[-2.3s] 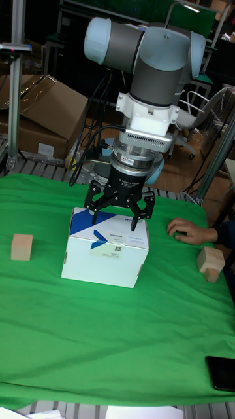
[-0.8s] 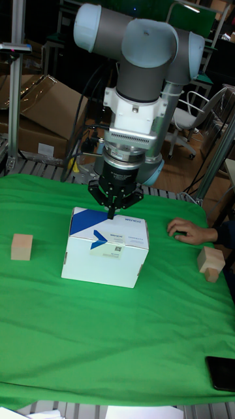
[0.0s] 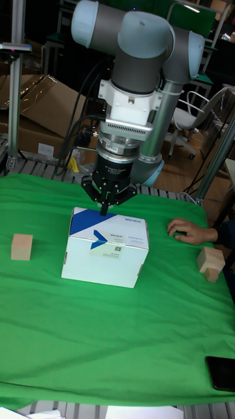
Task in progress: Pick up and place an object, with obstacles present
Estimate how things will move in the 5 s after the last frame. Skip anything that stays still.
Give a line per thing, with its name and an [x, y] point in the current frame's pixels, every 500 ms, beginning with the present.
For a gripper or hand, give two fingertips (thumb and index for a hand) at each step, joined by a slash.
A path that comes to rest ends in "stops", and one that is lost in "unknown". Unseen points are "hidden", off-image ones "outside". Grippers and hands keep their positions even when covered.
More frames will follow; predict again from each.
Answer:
black two-finger gripper: [102, 215]/[105, 215] [103, 217]/[106, 217] [101, 219]/[104, 220] [92, 222]/[95, 223] [64, 227]/[67, 227] [21, 229]/[42, 230] [16, 235]/[40, 236] [13, 240]/[38, 241] [12, 245]/[36, 247] [11, 249]/[34, 250] [10, 249]/[33, 251]

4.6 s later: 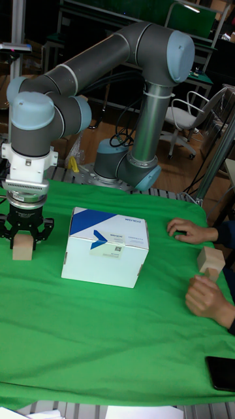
medium wooden cube: [23, 247] [22, 248] [38, 233] [80, 226] [113, 221] [99, 223] [99, 224] [119, 226] [121, 225] [111, 221] [135, 237]
white and blue cardboard box: [106, 247] [106, 247] [106, 247] [106, 247] [106, 247] [106, 247] [105, 249] [104, 254] [97, 258] [89, 259] [89, 259]
black two-finger gripper: [11, 249]/[34, 250] [10, 249]/[33, 251] [26, 234]/[50, 236] [68, 226]/[92, 228] [101, 220]/[125, 222] [91, 221]/[114, 224] [91, 223]/[114, 225] [111, 225]/[134, 227] [114, 224]/[135, 226] [106, 221]/[126, 222] [128, 238]/[149, 239]
hand on the left: [176, 237]/[170, 235] [176, 237]/[170, 235] [176, 237]/[170, 235] [176, 237]/[170, 235] [176, 237]/[170, 235] [168, 241]/[157, 242] [153, 247]/[145, 244] [155, 261]/[144, 260] [153, 263]/[142, 263] [147, 256]/[140, 257] [164, 240]/[156, 238]
hand on the right: [195, 276]/[191, 281] [200, 272]/[195, 278] [200, 273]/[195, 278] [197, 277]/[192, 282] [195, 281]/[191, 285] [188, 284]/[181, 285] [182, 280]/[171, 285] [172, 268]/[156, 287] [155, 269]/[140, 292] [147, 278]/[133, 299] [164, 290]/[154, 299]

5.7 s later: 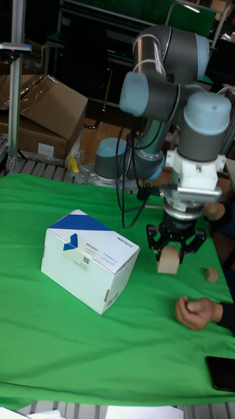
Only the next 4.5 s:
medium wooden cube: [168, 260] [167, 272] [163, 283] [158, 284] [156, 285] [157, 289] [158, 296] [159, 299] stops
large wooden cube: hidden hidden [173, 228] hidden [195, 254] stops
black two-finger gripper: [158, 260]/[180, 263] [156, 270]/[179, 272] [153, 278]/[175, 280] [149, 279]/[171, 281] [147, 281]/[169, 282] [148, 277]/[167, 278] [149, 270]/[162, 271] [143, 250]/[151, 251] [132, 222]/[135, 222] [122, 223]/[125, 224]
hand on the left: [188, 218]/[180, 212] [184, 227]/[175, 219] [184, 240]/[173, 230] [183, 244]/[174, 240] [170, 232]/[169, 239] [169, 232]/[169, 239] stops
hand on the right: [188, 306]/[185, 298] [194, 312]/[189, 301] [197, 314]/[191, 303] [197, 312]/[190, 302] [196, 310]/[190, 301] [196, 308]/[190, 300] [196, 307]/[190, 300] [197, 299]/[189, 296] [199, 287]/[187, 290] [159, 254]/[135, 263]

